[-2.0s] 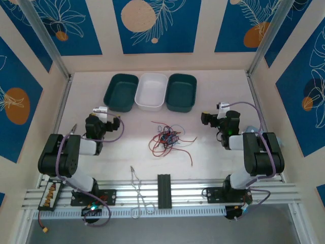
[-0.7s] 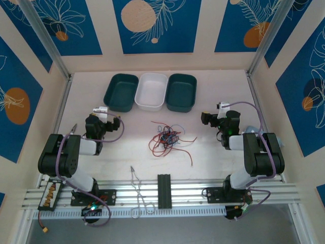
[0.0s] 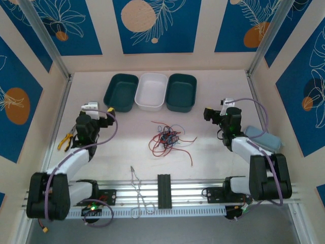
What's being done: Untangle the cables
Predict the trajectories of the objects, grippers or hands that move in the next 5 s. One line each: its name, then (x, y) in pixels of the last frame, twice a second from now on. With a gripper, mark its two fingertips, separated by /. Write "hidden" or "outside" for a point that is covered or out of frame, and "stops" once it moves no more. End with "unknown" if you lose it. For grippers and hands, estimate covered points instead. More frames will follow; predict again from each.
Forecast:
red cable: (170, 136) (170, 136) (170, 136) (170, 136) (169, 136) (169, 136) (169, 136) (171, 134) (175, 130) (178, 126) (178, 121)
red cable: (169, 145) (169, 145) (169, 145) (169, 145) (169, 145) (169, 145) (169, 145) (170, 145) (174, 145) (181, 138) (180, 134)
red cable: (161, 144) (161, 144) (161, 144) (161, 144) (161, 144) (161, 144) (162, 144) (163, 144) (167, 144) (174, 142) (175, 138)
black cable: (168, 137) (168, 137) (168, 137) (167, 137) (166, 137) (166, 137) (166, 137) (168, 137) (171, 137) (173, 134) (174, 132)
robot's left gripper: (91, 109)/(110, 109) (120, 119)/(137, 120) (146, 129)/(161, 133) (162, 131)/(172, 135) (161, 133)/(165, 135) (161, 133)/(165, 134) (161, 133)/(165, 135) (157, 132)/(160, 133) (149, 130)/(157, 132) (157, 126)/(171, 132) (158, 131)/(169, 134)
robot's right gripper: (209, 109)/(226, 110) (200, 118)/(217, 120) (190, 135)/(201, 138) (190, 140)/(200, 143) (186, 138)/(195, 144) (182, 134)/(189, 140) (180, 138)/(187, 146) (184, 140)/(184, 140) (187, 126)/(187, 126) (181, 116)/(181, 116) (176, 109)/(176, 109)

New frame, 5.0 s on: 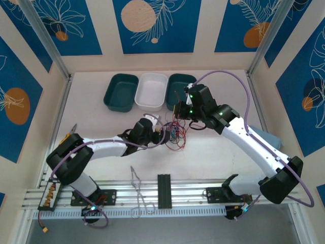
red cable: (178, 121) (173, 112) (168, 109) (164, 102) (165, 86) (169, 79) (173, 71) (178, 64) (181, 66) (181, 78) (181, 88)
red cable: (180, 134) (179, 131) (173, 139) (171, 133) stops
red cable: (175, 138) (172, 132) (166, 138) (165, 135) (166, 135) (165, 137) (164, 138) stops
black cable: (174, 132) (171, 129) (166, 136) (162, 133) (162, 136) (162, 137) stops
blue cable: (172, 133) (168, 133) (165, 138) (164, 132) (163, 132) (162, 134) (161, 135) stops
robot's left gripper: (158, 131)/(169, 134) (155, 134)/(160, 134) (141, 131)/(143, 131) (130, 124)/(146, 126) (136, 125)/(151, 128) (141, 123)/(155, 126) (140, 122)/(154, 124) (133, 122)/(149, 124) (130, 124)/(145, 126) (129, 125)/(145, 127) (130, 127)/(146, 130)
robot's right gripper: (176, 109)/(176, 109) (172, 98)/(172, 98) (170, 92)/(170, 92) (167, 81)/(167, 81) (167, 61)/(167, 61) (173, 54)/(173, 54) (187, 37)/(187, 37) (192, 25)/(192, 25) (188, 37)/(188, 37) (198, 57)/(198, 57) (195, 78)/(195, 78)

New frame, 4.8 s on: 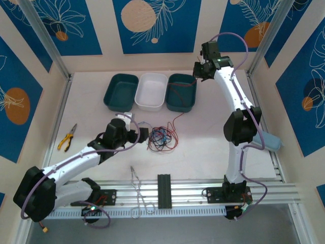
red cable: (182, 85) (179, 91) (180, 93) stops
robot's right gripper: (199, 73)/(199, 73) (186, 86)/(186, 86) (184, 88)/(187, 88) (185, 87)/(189, 87) (185, 85)/(185, 85) (182, 89)/(186, 88) (179, 109)/(185, 107) (181, 100)/(181, 100) (183, 93)/(183, 93) (182, 102)/(182, 102) (179, 101)/(182, 101)

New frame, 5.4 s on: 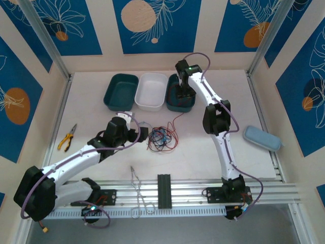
robot's left gripper: (129, 127)/(145, 129) (129, 126)/(145, 129) (129, 126)/(145, 128) (129, 126)/(145, 129) (129, 127)/(145, 129) (129, 127)/(145, 129) (129, 127)/(145, 130) (129, 127)/(145, 130) (129, 127)/(145, 129) (129, 127)/(145, 129) (136, 130)/(152, 132)
robot's right gripper: (180, 98)/(188, 97) (181, 90)/(189, 89) (183, 101)/(191, 101) (182, 100)/(186, 100) (182, 97)/(184, 98) (179, 99)/(179, 99) (180, 100)/(180, 100) (180, 100)/(184, 100) (181, 88)/(188, 89) (182, 109)/(189, 109) (176, 128)/(183, 128)

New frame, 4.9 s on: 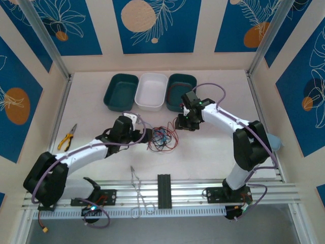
red cable: (169, 133) (169, 133) (168, 134) (169, 128) (175, 123) (183, 118) (185, 114) (179, 112) (175, 109) (175, 103) (176, 96)
red cable: (164, 139) (164, 139) (163, 139) (165, 137) (171, 136) (178, 137) (182, 139) (181, 144) (180, 149) (183, 152) (183, 152)
black cable: (160, 139) (160, 139) (160, 139) (162, 136) (168, 135) (176, 135) (180, 137) (179, 141) stops
blue cable: (158, 136) (158, 136) (158, 136) (159, 135) (164, 136) (169, 137) (174, 139) (177, 143) stops
robot's left gripper: (134, 130)/(150, 132) (142, 132)/(156, 133) (148, 134)/(158, 134) (151, 134)/(156, 134) (149, 134)/(152, 134) (144, 135)/(146, 135) (138, 134)/(147, 134) (148, 125)/(162, 130) (156, 117)/(169, 121) (166, 126)/(174, 128) (160, 133)/(165, 134)
robot's right gripper: (179, 128)/(185, 129) (169, 122)/(175, 122) (172, 126)/(172, 126) (170, 116)/(170, 116) (174, 105)/(174, 105) (187, 93)/(187, 93) (193, 87)/(193, 87) (178, 84)/(179, 84) (173, 85)/(173, 85) (175, 78)/(175, 78) (183, 72)/(183, 72)

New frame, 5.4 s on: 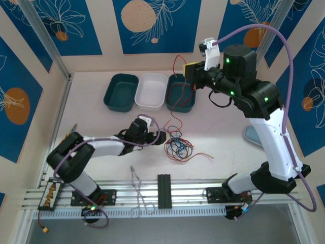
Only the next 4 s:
red cable: (177, 90) (179, 79) (181, 84) (181, 89) (180, 95) stops
robot's left gripper: (151, 134)/(164, 135) (132, 127)/(148, 128) (116, 128)/(135, 128) (115, 130)/(133, 130) (116, 130)/(134, 131) (116, 131)/(134, 131) (117, 131)/(135, 131) (119, 131)/(137, 132) (131, 130)/(148, 131)
robot's right gripper: (186, 67)/(186, 67) (186, 50)/(186, 50) (187, 51)/(187, 51) (187, 65)/(187, 65) (182, 84)/(182, 84) (181, 95)/(182, 95) (181, 89)/(188, 89) (187, 86)/(195, 86) (192, 108)/(201, 110)

